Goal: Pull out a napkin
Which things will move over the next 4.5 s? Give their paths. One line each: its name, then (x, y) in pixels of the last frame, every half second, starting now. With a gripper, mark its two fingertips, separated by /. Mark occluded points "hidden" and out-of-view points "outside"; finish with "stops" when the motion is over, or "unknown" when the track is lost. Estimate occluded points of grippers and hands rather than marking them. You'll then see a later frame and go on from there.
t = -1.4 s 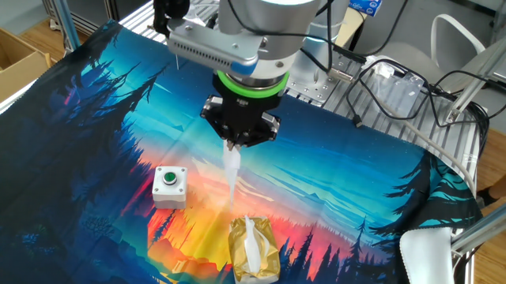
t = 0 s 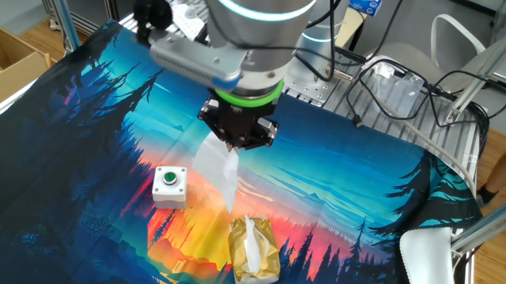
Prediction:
white napkin: (218, 168) (218, 169) (217, 169) (217, 167) (219, 154) (229, 155) (202, 194) (191, 210) stops
gripper: (234, 147)/(234, 147) (234, 147)/(234, 147) (234, 147)/(234, 147) (234, 139)/(234, 139) (237, 133)/(237, 133) (237, 134)/(237, 133) (245, 138)/(228, 130) (256, 141)/(219, 121) (260, 145)/(215, 115) (253, 144)/(222, 119)

